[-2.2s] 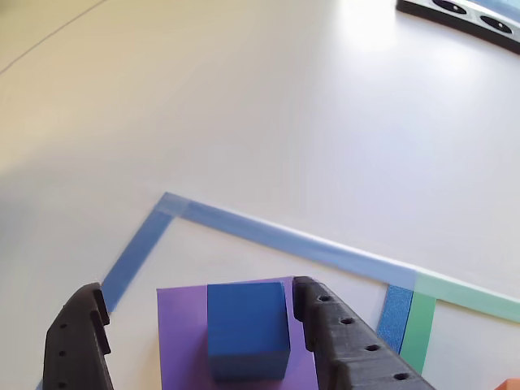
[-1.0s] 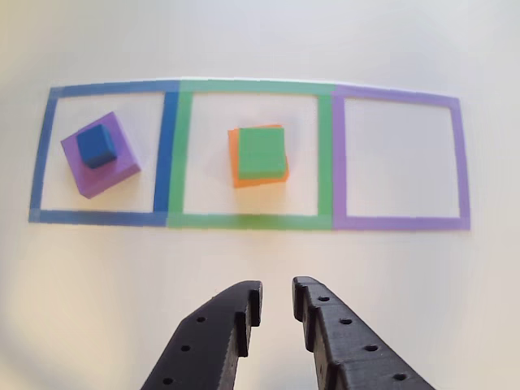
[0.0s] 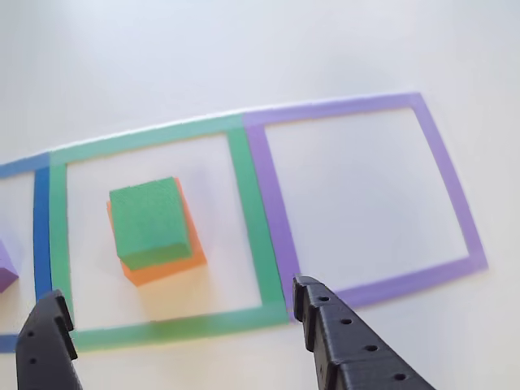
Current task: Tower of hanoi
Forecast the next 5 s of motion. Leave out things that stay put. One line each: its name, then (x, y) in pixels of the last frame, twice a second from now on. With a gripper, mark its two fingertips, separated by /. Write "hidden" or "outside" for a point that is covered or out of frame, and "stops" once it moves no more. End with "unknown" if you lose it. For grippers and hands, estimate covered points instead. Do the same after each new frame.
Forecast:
green cube: (151, 225) (167, 281) (169, 292) (160, 296) (160, 321) (185, 323) (188, 304) (209, 304) (230, 304) (239, 304) (239, 304)
orange block: (157, 232) (172, 294) (173, 312) (166, 317) (167, 340) (189, 342) (190, 325) (200, 327) (210, 329) (208, 332) (197, 334)
black robot gripper: (58, 292)/(299, 279) (44, 295)/(299, 279) (35, 297)/(299, 279) (32, 298)/(299, 279) (47, 294)/(299, 279) (73, 288)/(299, 279) (84, 287)/(299, 279) (121, 284)/(300, 279) (158, 280)/(301, 279) (172, 279)/(301, 279) (172, 279)/(301, 279)

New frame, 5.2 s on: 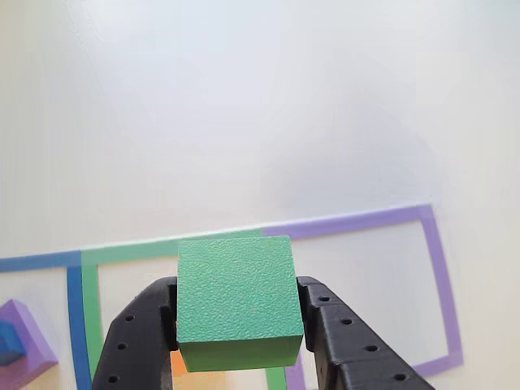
green cube: (239, 304) (239, 304) (239, 304) (239, 304) (239, 304) (239, 304) (239, 304) (238, 305) (275, 347) (351, 255) (418, 242)
small blue cube: (2, 344) hidden hidden hidden hidden hidden hidden hidden hidden (0, 310) (116, 220)
orange block: (193, 336) (122, 259) (42, 293) hidden hidden hidden hidden hidden (0, 388) (161, 292) (271, 239)
black robot gripper: (172, 279)/(301, 279) (172, 279)/(301, 279) (172, 279)/(301, 279) (172, 279)/(301, 279) (172, 279)/(301, 279) (172, 279)/(301, 279) (145, 281)/(301, 279) (99, 284)/(301, 279) (155, 280)/(299, 279) (256, 283)/(299, 279) (257, 283)/(299, 279)

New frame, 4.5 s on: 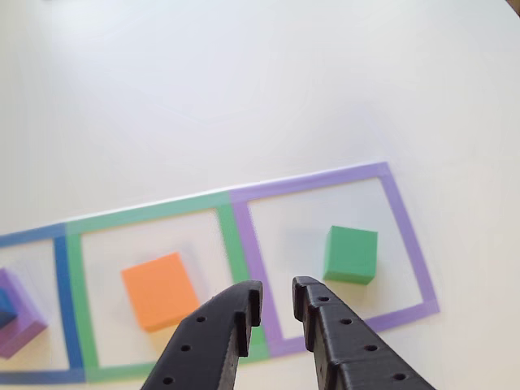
green cube: (351, 255) (418, 242) (478, 258) (518, 238) hidden hidden hidden hidden hidden hidden hidden
small blue cube: (0, 310) (116, 220) (187, 178) (183, 127) (194, 176) (214, 222) (215, 245) (202, 268) (199, 288) (202, 297) (230, 296)
orange block: (161, 292) (271, 239) (343, 226) (388, 198) (436, 267) (470, 324) (489, 352) (498, 376) (510, 388) (518, 388) (518, 388)
black robot gripper: (256, 283)/(299, 279) (257, 283)/(299, 279) (257, 283)/(299, 279) (242, 282)/(299, 279) (131, 284)/(299, 279) (67, 290)/(299, 279) (56, 292)/(299, 279) (49, 293)/(299, 279) (49, 293)/(299, 279) (56, 292)/(299, 279) (90, 286)/(299, 279)

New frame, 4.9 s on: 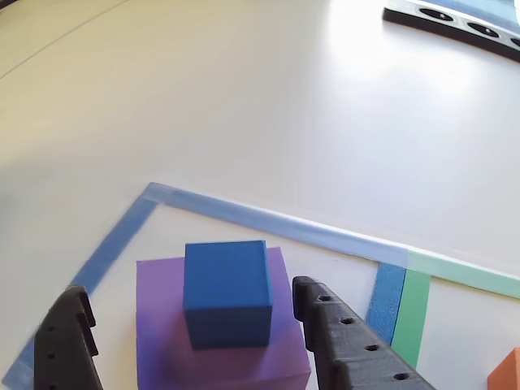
green cube: hidden hidden hidden hidden hidden (461, 339) (377, 236) (290, 188) (216, 216) (175, 306) (209, 341)
small blue cube: (227, 295) (239, 299) (256, 300) stops
orange block: (518, 388) (518, 388) (518, 388) hidden hidden (307, 340) (218, 254) (130, 240) (57, 300) (0, 388) hidden
black robot gripper: (80, 287)/(299, 279) (127, 281)/(299, 279) (206, 279)/(303, 279) stops

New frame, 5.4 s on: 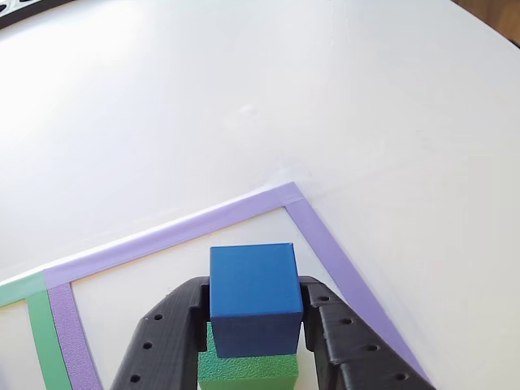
green cube: (247, 341) (248, 334) (251, 340) (249, 332) (284, 367) (310, 288) (347, 239) (383, 191) (410, 206) (435, 237) (460, 249)
small blue cube: (256, 301) (256, 301) (256, 301) (255, 293) (258, 349) (297, 278) (337, 224) (377, 171) (405, 177) (430, 199) (457, 203)
orange block: hidden hidden hidden hidden (12, 388) (124, 338) (153, 278) (182, 217) (174, 237) (149, 278) (141, 293)
black robot gripper: (206, 279)/(303, 279) (206, 279)/(303, 279) (206, 279)/(303, 279) (142, 280)/(303, 279) (100, 284)/(299, 279) (236, 281)/(299, 279) (189, 281)/(299, 279) (142, 281)/(299, 279) (50, 301)/(299, 279) (1, 317)/(299, 279) (0, 317)/(299, 279)

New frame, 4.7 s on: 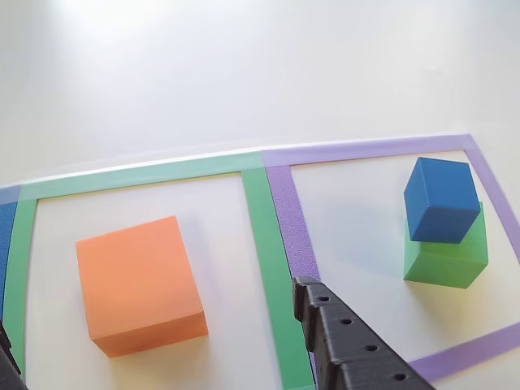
green cube: (446, 243) (469, 253) (491, 262) (503, 263) (514, 265) (518, 270) (518, 276) (518, 298) (511, 371) (476, 371) (484, 292)
small blue cube: (441, 201) (467, 204) (493, 208) (506, 207) (517, 209) (518, 212) (518, 218) (518, 245) (511, 339) (479, 358) (489, 277)
orange block: (141, 287) (141, 296) (140, 306) (147, 305) (161, 305) (171, 308) (223, 306) stops
black robot gripper: (0, 319)/(299, 279) (1, 316)/(299, 279) (1, 313)/(299, 279) (18, 303)/(299, 279) (40, 296)/(299, 279) (86, 287)/(299, 279) (139, 280)/(300, 279) stops

